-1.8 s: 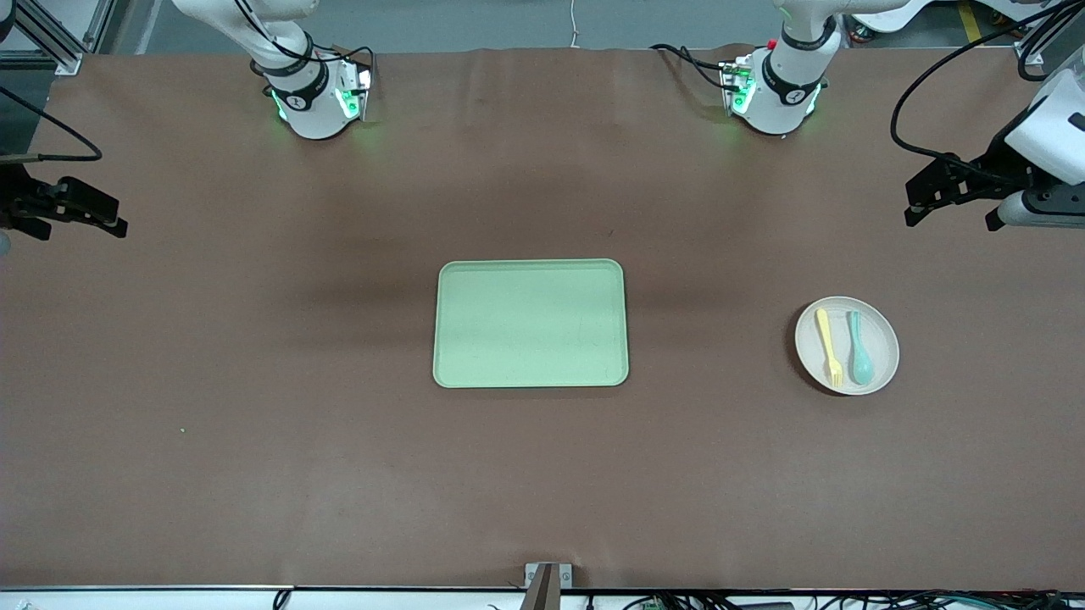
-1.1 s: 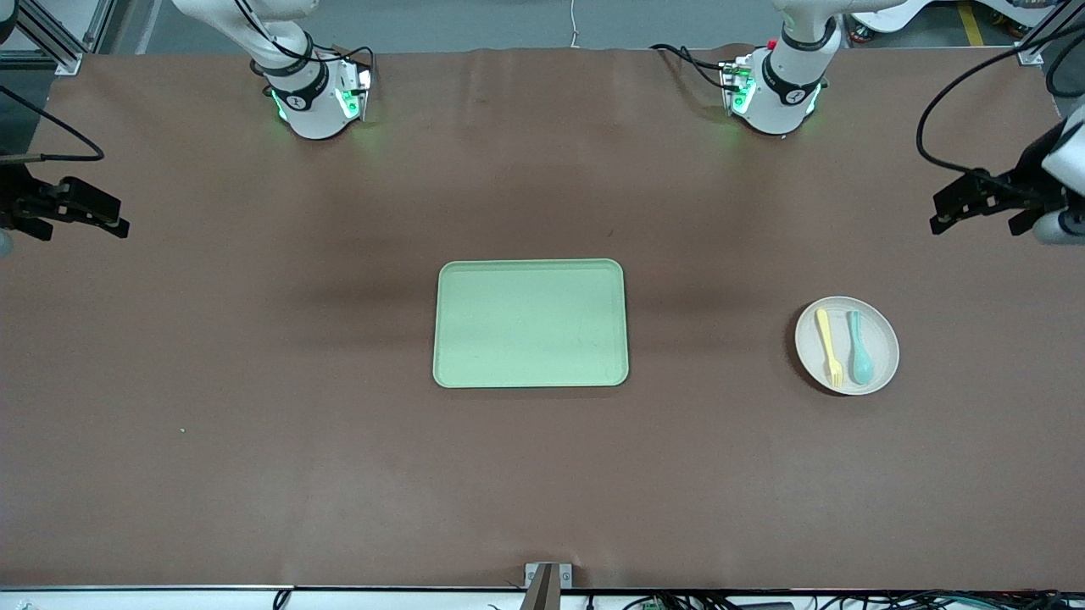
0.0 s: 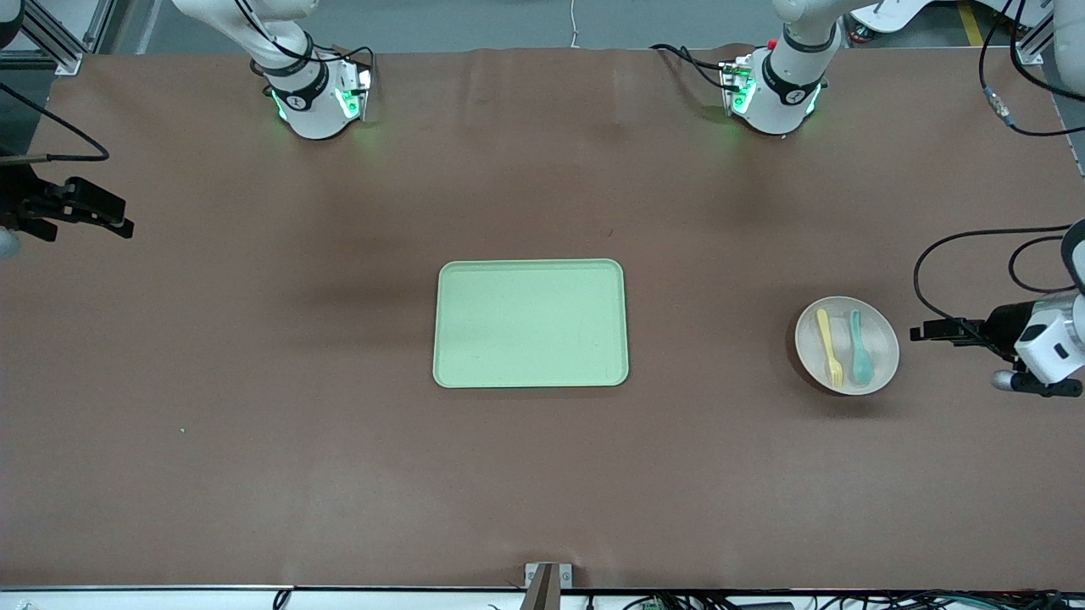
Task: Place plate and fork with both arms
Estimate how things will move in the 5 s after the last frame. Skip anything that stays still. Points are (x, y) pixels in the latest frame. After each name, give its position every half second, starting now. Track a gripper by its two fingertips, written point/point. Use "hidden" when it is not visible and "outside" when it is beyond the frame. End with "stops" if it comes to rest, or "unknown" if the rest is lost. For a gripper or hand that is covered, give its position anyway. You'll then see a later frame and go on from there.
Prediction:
beige round plate: (846, 346) (846, 346) (846, 346) (845, 348) (845, 350) (838, 353) (795, 354) (710, 346) (624, 343) (580, 344) (567, 337)
yellow fork: (829, 346) (829, 346) (829, 346) (829, 349) (829, 351) (823, 356) (781, 356) (697, 350) (613, 348) (570, 349) (557, 342)
teal spoon: (860, 349) (860, 349) (859, 349) (859, 350) (858, 352) (853, 356) (813, 357) (728, 349) (642, 344) (596, 344) (583, 337)
robot's left gripper: (913, 336)/(953, 341) (884, 348)/(911, 353) (886, 350)/(903, 354) (887, 352)/(894, 353) (890, 354)/(891, 354) (892, 361)/(893, 362) (857, 364)/(859, 365) (752, 350)/(754, 350) (667, 344)/(669, 344) (622, 341)/(624, 341) (610, 334)/(612, 334)
robot's right gripper: (63, 237)/(133, 233) (63, 237)/(133, 234) (63, 237)/(133, 234) (63, 237)/(133, 234) (63, 237)/(133, 234) (64, 237)/(135, 234) (83, 241)/(153, 237) (131, 257)/(199, 252) (223, 280)/(284, 272) (295, 293)/(353, 285) (373, 312)/(427, 302)

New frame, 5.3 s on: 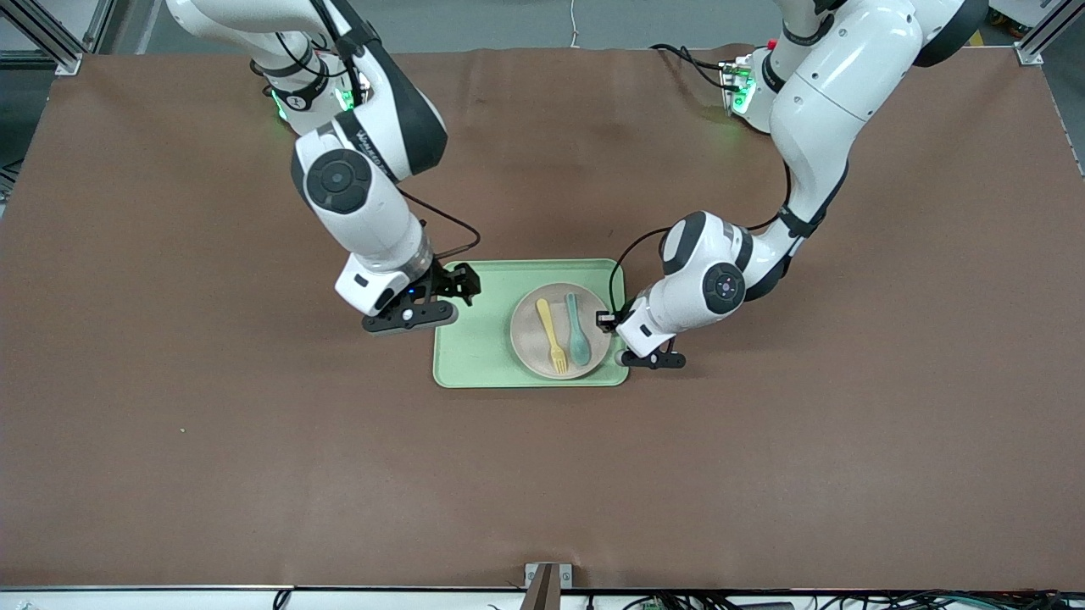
yellow fork: (551, 336) (551, 336) (551, 336) (551, 336) (551, 336) (551, 336) (551, 336) (550, 334) (546, 325) (541, 318) (469, 346)
robot's left gripper: (605, 328)/(607, 328) (598, 325)/(613, 326) (639, 344)/(680, 344) (733, 360)/(778, 355) (832, 321)/(885, 313) (913, 244)/(979, 241) (934, 226)/(1008, 225) (931, 238)/(1002, 242) (921, 226)/(992, 232) stops
robot's right gripper: (414, 311)/(465, 302) (458, 311)/(506, 299) (497, 319)/(540, 303) (519, 320)/(557, 305) (522, 329)/(559, 314) (522, 330)/(557, 315) (530, 326)/(552, 319) (533, 326)/(548, 322) (534, 327)/(544, 325) (534, 309)/(544, 308) (464, 329)/(474, 331)

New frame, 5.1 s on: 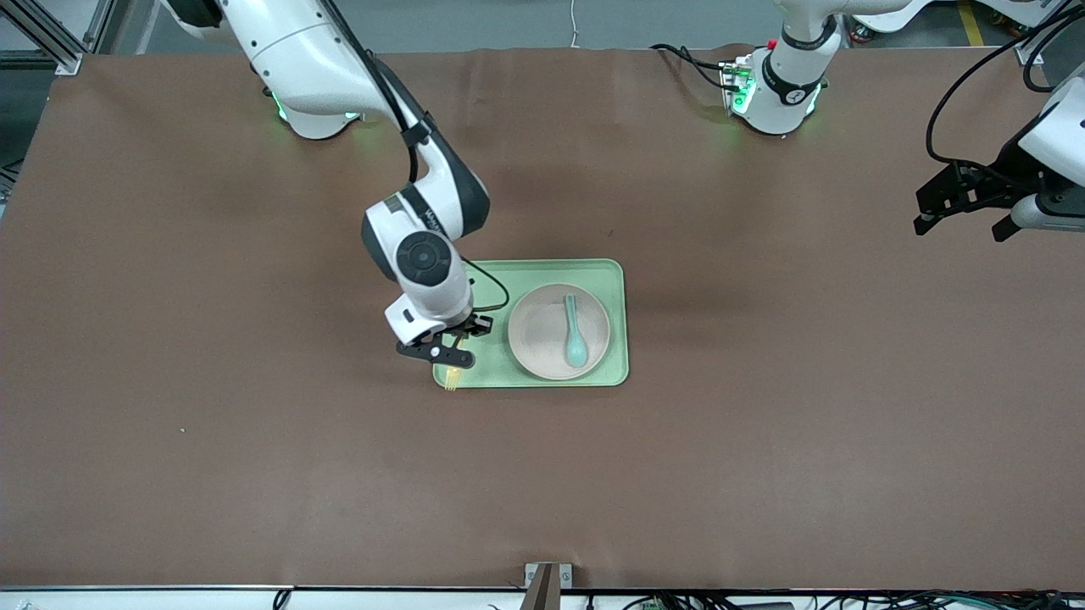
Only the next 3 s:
robot's right gripper: (457, 331)/(467, 333) (466, 320)/(475, 321) (464, 317)/(482, 319) (421, 309)/(466, 315) (275, 266)/(329, 276) (102, 206)/(163, 203) (33, 189)/(106, 180)

